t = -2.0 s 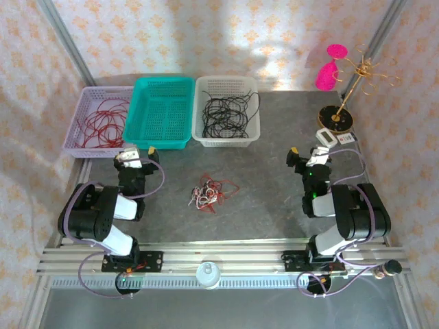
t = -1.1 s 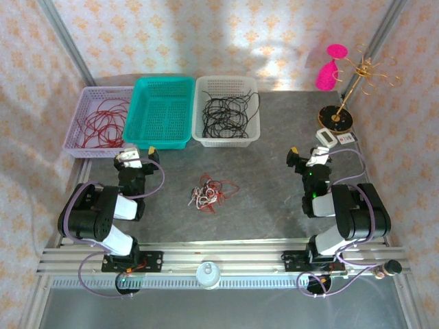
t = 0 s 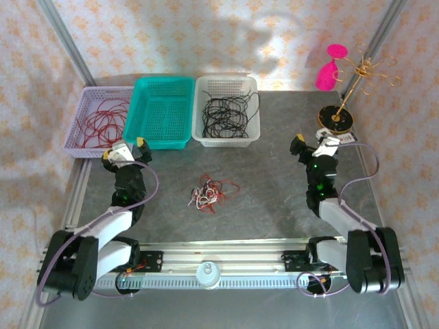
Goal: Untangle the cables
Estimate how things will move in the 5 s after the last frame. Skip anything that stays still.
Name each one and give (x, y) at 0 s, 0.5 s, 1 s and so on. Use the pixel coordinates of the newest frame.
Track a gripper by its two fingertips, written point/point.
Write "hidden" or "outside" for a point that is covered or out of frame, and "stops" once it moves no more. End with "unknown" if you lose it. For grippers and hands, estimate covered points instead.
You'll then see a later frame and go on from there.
long red cable: (217, 192) (217, 192) (217, 192) (217, 191) (224, 187) (222, 187) (222, 179) (216, 157) (215, 146) stops
short red cable: (209, 193) (209, 193) (209, 193) (211, 192) (220, 189) (222, 192) (222, 186) (213, 168) (212, 172) (217, 178) (215, 182)
white cable: (203, 197) (203, 197) (203, 197) (206, 195) (218, 187) (221, 184) (221, 176) (212, 165) (213, 171) (215, 178) (213, 178)
black cable: (208, 191) (208, 191) (208, 191) (210, 189) (220, 183) (223, 181) (224, 175) (212, 163) (213, 169) (217, 177) (213, 178)
robot's left gripper: (111, 149)/(137, 139) (122, 159)/(142, 146) (166, 172)/(182, 169) (173, 171)/(188, 170) (197, 171)/(205, 176) (210, 177)/(217, 185) (210, 169)/(217, 173) (201, 174)/(209, 177) (196, 177)/(206, 180) (196, 157)/(210, 164) (208, 149)/(211, 150)
robot's right gripper: (301, 136)/(325, 143) (286, 143)/(304, 151) (217, 187)/(229, 183) (219, 189)/(219, 189) (215, 170)/(215, 170) (216, 167)/(217, 167) (211, 156)/(212, 156) (215, 129)/(216, 129) (219, 109)/(220, 109) (218, 110)/(219, 110) (217, 115)/(218, 115)

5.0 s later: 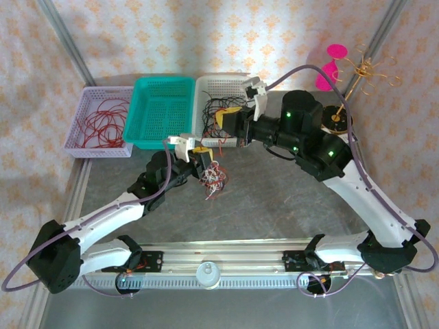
robot's left gripper: (208, 149)/(211, 150) (197, 147)/(197, 147) (194, 136)/(194, 137) (189, 123)/(189, 123) (197, 126)/(197, 126) (198, 129)/(198, 129) (200, 131)/(200, 131) (201, 132)/(201, 132) (203, 126)/(203, 126) (202, 128)/(202, 128) (208, 139)/(208, 139)
robot's right gripper: (217, 115)/(217, 115) (230, 122)/(231, 122) (234, 130)/(246, 129) (253, 145)/(268, 148) (244, 161)/(256, 157) (212, 153)/(218, 148) (201, 148)/(209, 144) (199, 152)/(206, 149) (213, 190)/(218, 192) (236, 157)/(244, 154) (211, 178)/(216, 164)

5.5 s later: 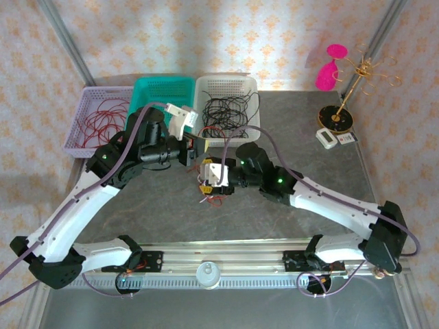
long red cable: (214, 158) (213, 151) (214, 145) (212, 136) (210, 128) (206, 121) (202, 112) (202, 129) (202, 145) (202, 162) (215, 187)
short red cable: (211, 185) (211, 185) (211, 185) (210, 185) (210, 186) (211, 186) (211, 186) (222, 186) (233, 186) (244, 186) (243, 186)
white cable: (210, 184) (211, 185) (210, 186) (210, 185) (210, 184) (210, 184) (211, 184) (225, 184) (240, 183) (254, 182) (254, 182)
black cable: (209, 178) (209, 180) (209, 181) (209, 180) (209, 179) (209, 179) (209, 180) (221, 182) (233, 184) (246, 186) (246, 186)
robot's left gripper: (207, 142)/(207, 142) (204, 134)/(204, 134) (203, 121)/(203, 121) (205, 114)/(205, 114) (196, 96)/(196, 96) (194, 85)/(194, 85) (187, 75)/(187, 75) (163, 55)/(163, 55) (145, 92)/(145, 92) (126, 153)/(136, 152) (169, 157)/(191, 161)
robot's right gripper: (201, 185)/(202, 167) (207, 173)/(207, 171) (199, 169)/(199, 169) (191, 166)/(192, 166) (211, 176)/(228, 169) (217, 167)/(235, 157) (206, 156)/(214, 153) (224, 159)/(226, 159) (239, 135)/(240, 135) (241, 111)/(242, 111) (232, 122)/(233, 122)

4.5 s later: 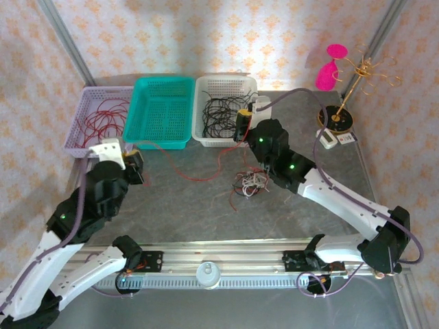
long red cable: (202, 162) (215, 187) (215, 184) (216, 178) (220, 150) (205, 127) (178, 107) (146, 88) (114, 87) (114, 96) (111, 109)
robot's left gripper: (126, 152)/(135, 151) (168, 157)/(190, 161) (220, 155)/(231, 170) (231, 157)/(231, 157) (217, 113)/(217, 113) (184, 69)/(184, 69) (162, 36)/(162, 36) outside outside (69, 22)/(69, 22) (90, 70)/(90, 70)
robot's right gripper: (241, 111)/(242, 111) (232, 122)/(233, 122) (230, 121)/(231, 120) (230, 121)/(232, 121) (228, 144)/(234, 144) (232, 165)/(236, 165) (230, 153)/(237, 153) (224, 152)/(231, 152) (204, 144)/(211, 144) (194, 142)/(200, 142) (201, 148)/(207, 149)

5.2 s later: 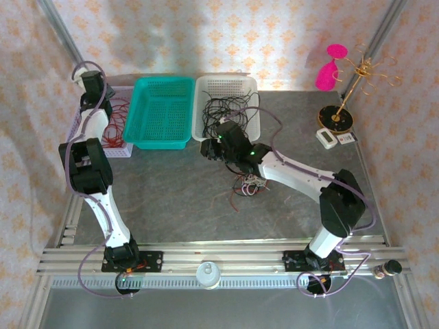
short red cable: (243, 186) (243, 186) (243, 186) (243, 186) (243, 186) (243, 186) (243, 186) (243, 186) (243, 186) (259, 178) (244, 182)
white cable: (254, 184) (254, 184) (254, 184) (254, 184) (254, 182) (254, 182) (254, 182) (254, 182) (254, 182) (260, 171) (243, 191)
black cable: (246, 186) (246, 186) (246, 186) (246, 186) (246, 186) (247, 184) (247, 184) (247, 184) (247, 184) (254, 175) (239, 186)
robot's left gripper: (95, 88)/(95, 88) (97, 114)/(104, 107) (100, 121)/(114, 106) (107, 129)/(120, 114) (148, 139)/(167, 131) (205, 179)/(218, 182) (222, 185)/(232, 189) (222, 184)/(231, 188) (222, 183)/(231, 187) (219, 176)/(231, 182) (213, 162)/(228, 175)
robot's right gripper: (203, 147)/(210, 148) (207, 150)/(214, 151) (206, 151)/(213, 152) (210, 148)/(218, 149) (241, 151)/(250, 152) (265, 178)/(272, 180) (272, 179)/(276, 181) (267, 179)/(271, 181) (267, 179)/(268, 180) (268, 156)/(268, 156) (244, 152)/(244, 152)

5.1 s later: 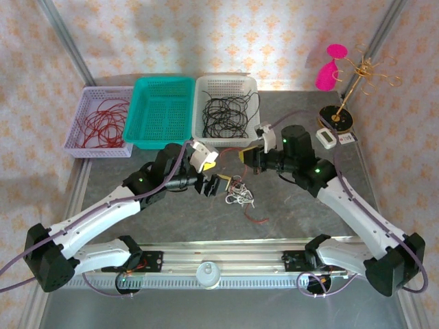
short red cable: (241, 182) (241, 183) (241, 184) (235, 168) (229, 150) (216, 129) (200, 131) (203, 130) (210, 134) (208, 127) (193, 104)
white cable: (239, 195) (239, 195) (239, 195) (237, 196) (234, 195) (232, 187) stops
black cable: (236, 188) (236, 188) (236, 188) (235, 187) (231, 185) (222, 183) stops
robot's left gripper: (215, 163)/(229, 178) (208, 155)/(222, 172) (220, 167)/(220, 167) (227, 161)/(227, 161) (214, 129)/(214, 129) (197, 98)/(197, 98) (189, 81)/(189, 81) (198, 103)/(198, 103) (203, 110)/(203, 110) (200, 102)/(200, 102) (147, 36)/(147, 36)
robot's right gripper: (241, 154)/(241, 154) (235, 161)/(235, 161) (233, 162)/(234, 162) (217, 167)/(221, 162) (225, 174)/(229, 173) (230, 175)/(232, 174) (229, 175)/(232, 174) (235, 151)/(246, 148) (211, 164)/(220, 154) (208, 155)/(215, 149) (211, 163)/(221, 155)

